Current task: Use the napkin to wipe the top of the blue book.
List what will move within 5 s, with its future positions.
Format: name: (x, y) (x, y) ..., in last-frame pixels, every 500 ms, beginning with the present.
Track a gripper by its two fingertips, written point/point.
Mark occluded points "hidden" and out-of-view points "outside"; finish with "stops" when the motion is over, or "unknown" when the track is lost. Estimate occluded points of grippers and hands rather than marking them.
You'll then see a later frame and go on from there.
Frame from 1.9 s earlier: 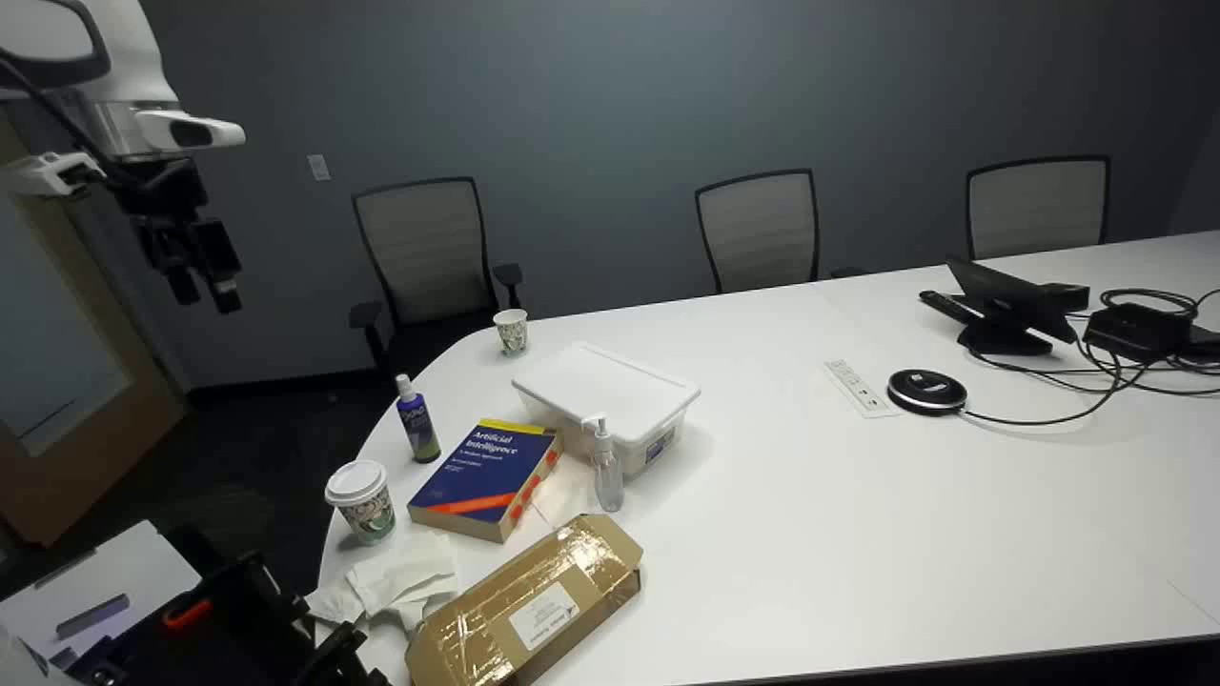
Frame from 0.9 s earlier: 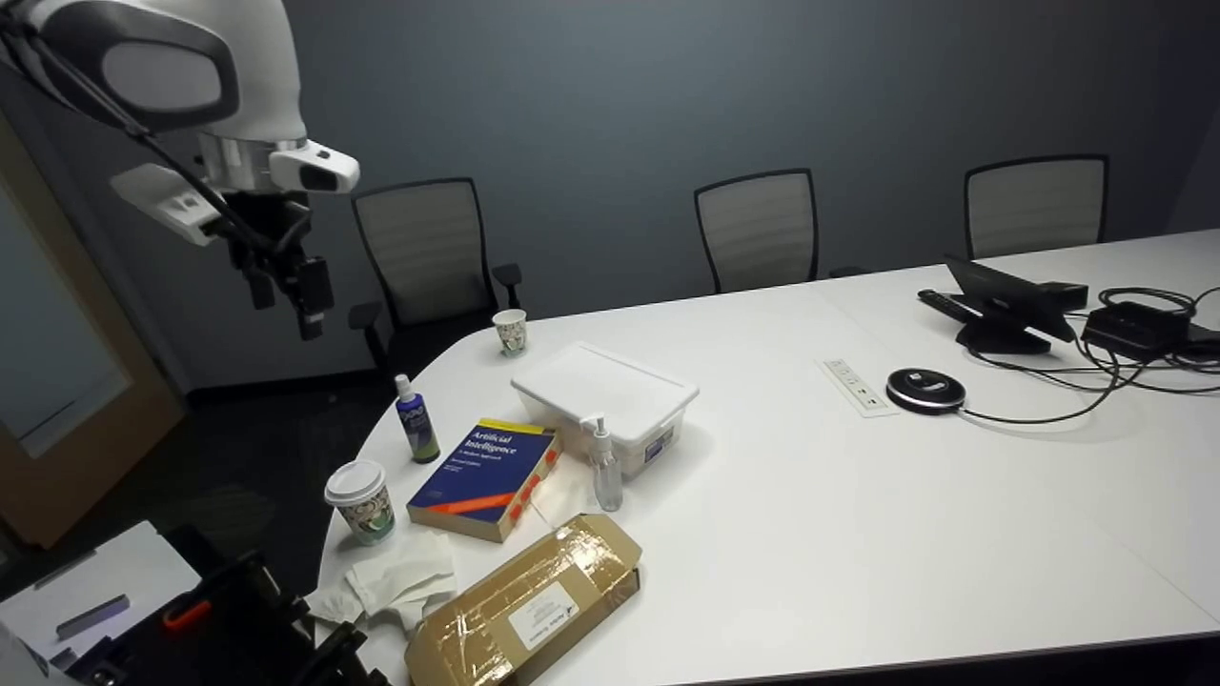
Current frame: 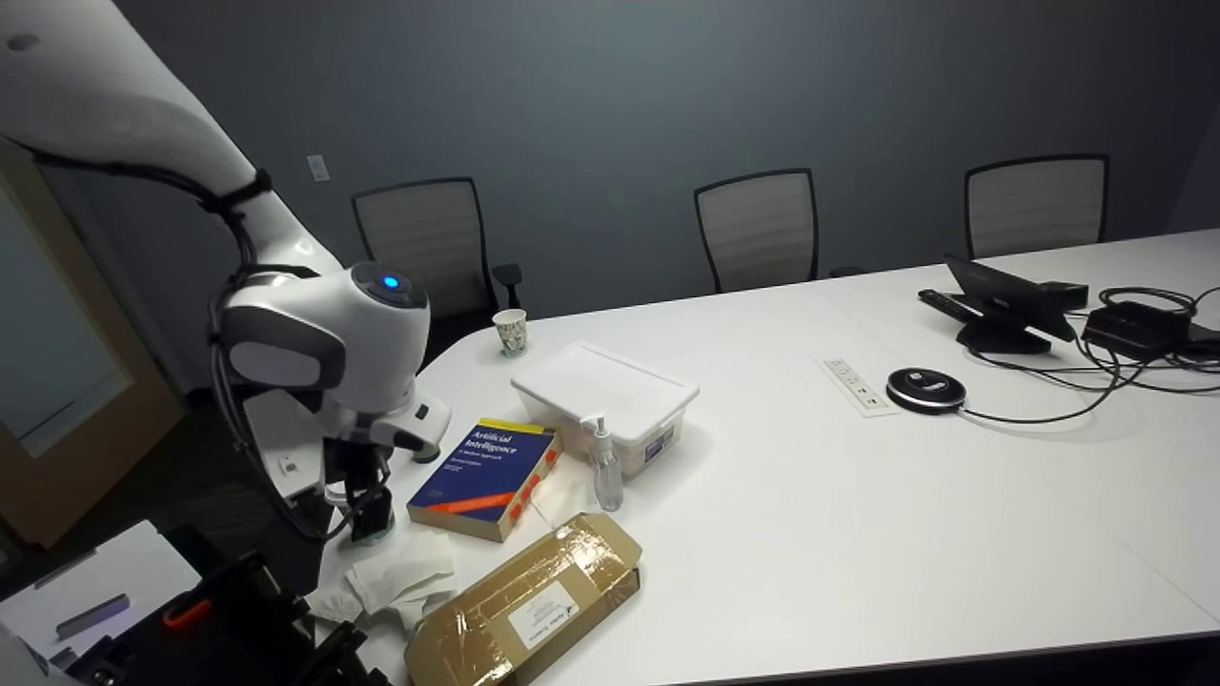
white paper napkin: (381, 589) (381, 589) (379, 589) (375, 588) (377, 569) (384, 536) (390, 503) (398, 461) (426, 457) (452, 460) (459, 469)
white plastic cup lid: (355, 480) hidden (355, 480) (355, 480) (355, 479) (357, 477) (358, 475) (376, 457) (378, 430) hidden hidden
gripper: (362, 534)/(338, 483) (386, 574)/(365, 525) (425, 594)/(402, 548) (426, 606)/(402, 563) (423, 595)/(408, 572) (422, 573)/(419, 568) (423, 513)/(420, 508) (432, 440)/(428, 436) (448, 437)/(443, 434) (474, 441)/(470, 438) (485, 455)/(480, 452)

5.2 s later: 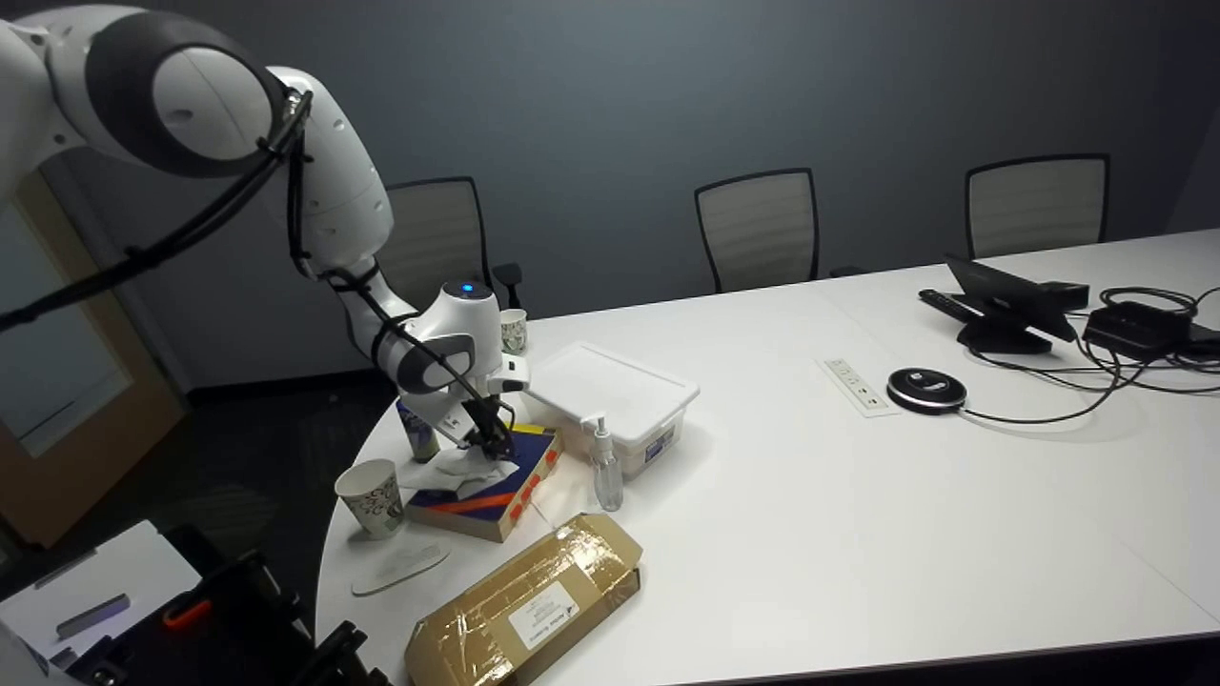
white paper napkin: (459, 473) (470, 451) (489, 448) (489, 457) (458, 466) (461, 469) (474, 481) (459, 498) (423, 499) (435, 490) (446, 482)
large patterned paper cup: (372, 497) (372, 497) (372, 497) (372, 497) (372, 497) (372, 497) (372, 497) (364, 497) (340, 496) stops
gripper: (486, 460)/(482, 457) (492, 429)/(487, 427) (519, 434)/(514, 432) (520, 455)/(516, 452) (477, 463)/(473, 459) (484, 459)/(480, 455) (518, 474)/(514, 470) (493, 495)/(489, 490) (452, 496)/(448, 491) (459, 483)/(455, 479) (497, 476)/(493, 472)

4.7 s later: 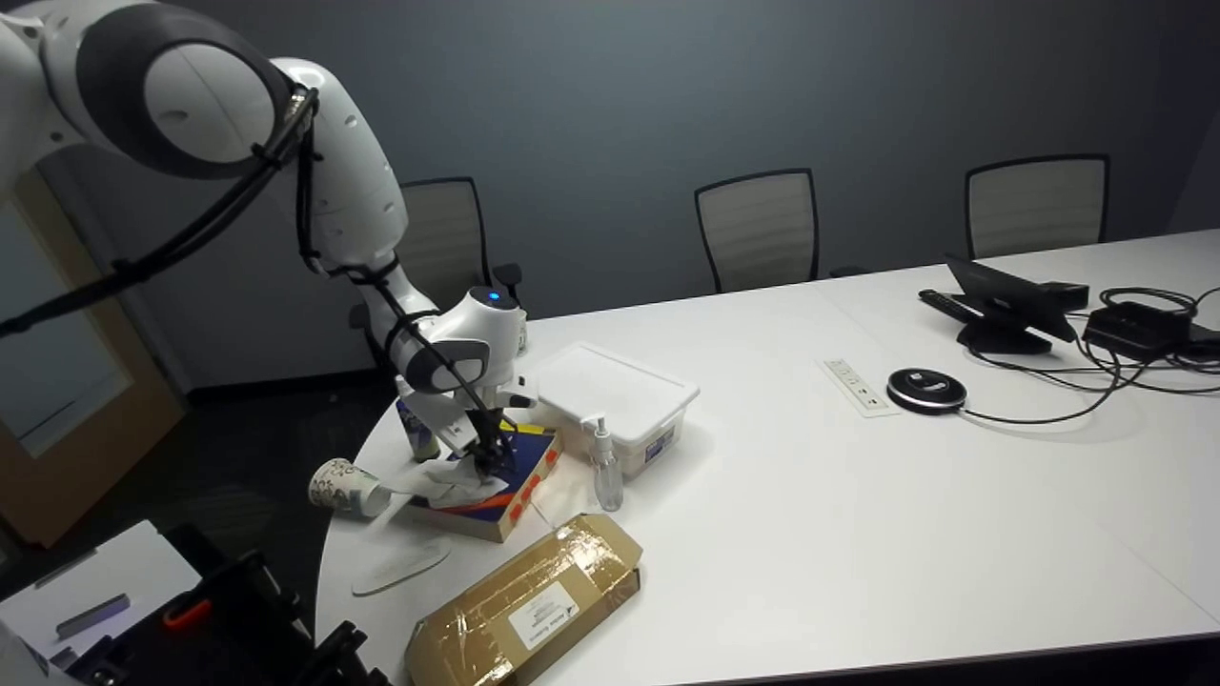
white paper napkin: (444, 486) (446, 479) (448, 473) (462, 463) (501, 450) (493, 462) (483, 470) (451, 460) (402, 489) (385, 551) (381, 590)
gripper: (476, 474)/(472, 470) (499, 485)/(495, 481) (481, 479)/(477, 475) (484, 447)/(479, 444) (524, 434)/(519, 432) (538, 453)/(533, 451) (514, 461)/(510, 458) (483, 444)/(479, 440) (433, 482)/(431, 476) (410, 544)/(410, 537) (416, 580)/(415, 559)

